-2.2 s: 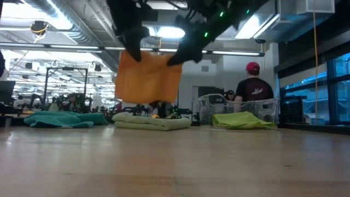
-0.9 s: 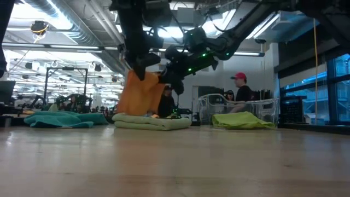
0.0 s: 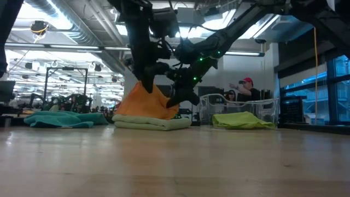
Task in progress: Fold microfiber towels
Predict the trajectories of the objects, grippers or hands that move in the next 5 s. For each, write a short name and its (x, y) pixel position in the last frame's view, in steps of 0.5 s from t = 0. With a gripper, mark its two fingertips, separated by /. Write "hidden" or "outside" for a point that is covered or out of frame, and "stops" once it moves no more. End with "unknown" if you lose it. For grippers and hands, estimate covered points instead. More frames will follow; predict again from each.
orange towel: (145, 104) (150, 103) (157, 115) stops
teal towel: (66, 119) (66, 119) (66, 119) (66, 119) (66, 119) (66, 119) (66, 119) (91, 118) (135, 116) (168, 115) (174, 114)
robot's left gripper: (150, 92)/(150, 92) (153, 90)/(157, 90) (164, 82)/(168, 81) (127, 58)/(129, 58) (71, 106)/(71, 109) (55, 126)/(54, 129) (51, 128)/(51, 130) (97, 114)/(97, 114) (195, 79)/(195, 79) (236, 39)/(236, 39) (234, 42)/(234, 42)
robot's right gripper: (167, 106)/(167, 106) (182, 98)/(180, 95) (209, 72)/(206, 72) (242, 29)/(239, 34) (285, 5)/(279, 15) (305, 3)/(298, 13) (305, 3)/(298, 14) (305, 3)/(298, 14) (306, 0)/(297, 12) outside/(296, 8) (272, 3)/(253, 13)

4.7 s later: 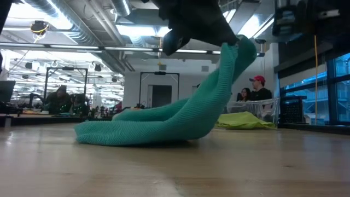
teal towel: (174, 114) (173, 114) (173, 115) (172, 115) (174, 114) (198, 103) (227, 77) (234, 43) (277, 30) (258, 76) (219, 108)
robot's left gripper: (234, 41)/(234, 41) (234, 41)/(234, 41) (233, 44)/(233, 44) (232, 45)/(232, 45) (232, 44)/(232, 44) (195, 56)/(200, 47) (183, 37)/(189, 23) (185, 18)/(191, 2) outside outside outside
robot's right gripper: outside (265, 4)/(240, 19) (261, 46)/(230, 46) (239, 60)/(224, 57) (229, 62)/(229, 62) (231, 63)/(231, 63) outside outside outside outside (189, 18)/(188, 20)

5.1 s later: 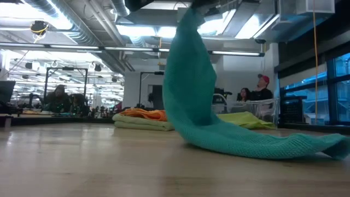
teal towel: (217, 108) (214, 135) (214, 135) (214, 135) (214, 135) (215, 134) (217, 132) (227, 116) (240, 100) (246, 99) (246, 99)
robot's left gripper: outside outside outside (182, 6)/outside (183, 9)/outside (185, 12)/outside (185, 13)/outside (176, 23)/(180, 12) (174, 36)/(178, 31) (154, 83)/(159, 81) (129, 126)/(129, 134)
robot's right gripper: (193, 10)/(190, 12) outside (288, 15)/(275, 25) (258, 85)/(256, 94) (235, 108)/(238, 115) (214, 123)/(218, 129) (194, 109)/(194, 109) (210, 70)/(210, 70) (238, 27)/(238, 27) (238, 24)/(238, 24) (237, 23)/(237, 23)

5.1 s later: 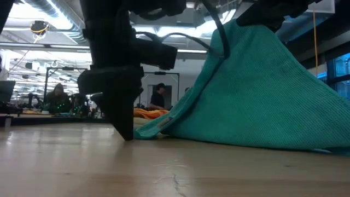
teal towel: (246, 99) (246, 99) (246, 97) (242, 90) (222, 80) (215, 74) (211, 68) (204, 68) (198, 73) (198, 78) (202, 95)
robot's left gripper: (131, 130)/(130, 138) (135, 142)/(132, 151) (136, 143)/(136, 144) (137, 75)/(137, 75) (148, 26)/(148, 26) (153, 26)/(153, 26) (147, 12)/(147, 12) (141, 0)/(141, 0) (141, 2)/(141, 2) (106, 21)/(106, 21) (105, 21)/(105, 21)
robot's right gripper: (237, 23)/(237, 23) (238, 23)/(237, 23) (238, 23)/(237, 23) (234, 6)/(234, 7) (228, 1)/(228, 1) (231, 15)/(231, 15) (236, 14)/(236, 14) (236, 13)/(236, 13) (233, 23)/(233, 23) (251, 22)/(251, 22) (256, 38)/(256, 38)

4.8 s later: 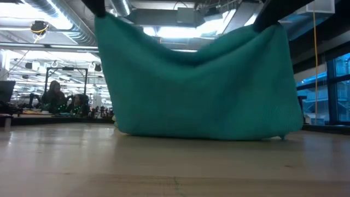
teal towel: (200, 88) (205, 107) (210, 109) (218, 114) (225, 119) (227, 130) (227, 132) stops
robot's left gripper: (102, 17)/(102, 17) (98, 43)/(98, 43) (118, 54)/(118, 54) (132, 69)/(132, 69) (141, 84)/(141, 84) (137, 95)/(139, 97) (128, 92)/(130, 93) (137, 102)/(135, 105) (131, 127)/(127, 133) (135, 137)/(129, 143) (146, 133)/(144, 141)
robot's right gripper: (256, 29)/(255, 29) (270, 51)/(270, 51) (274, 52)/(274, 52) (286, 80)/(286, 80) (273, 93)/(273, 92) (277, 109)/(280, 106) (287, 104)/(287, 101) (325, 104)/(305, 103) (326, 141)/(308, 134) (325, 159)/(306, 150) (322, 159)/(304, 149)

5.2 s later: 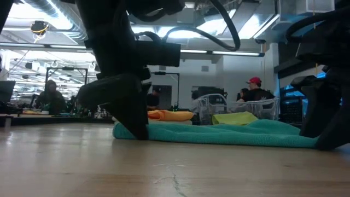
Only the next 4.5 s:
teal towel: (226, 134) (226, 134) (227, 134) (222, 122) (209, 90) (196, 65) (189, 80) (189, 77) (192, 99) (194, 112)
robot's left gripper: (143, 134)/(141, 143) (142, 141)/(141, 146) (145, 142)/(145, 142) (147, 133)/(147, 133) (158, 65)/(158, 65) (136, 35)/(136, 35) (120, 43)/(120, 43) (130, 15)/(130, 15) (127, 76)/(127, 76) (141, 86)/(141, 86)
robot's right gripper: (322, 159)/(304, 149) (319, 157)/(302, 148) (311, 153)/(308, 151) (301, 140)/(301, 140) (279, 68)/(279, 68) (267, 29)/(267, 29) (276, 38)/(276, 38) (277, 31)/(277, 31) (267, 80)/(267, 80) (257, 102)/(257, 102)

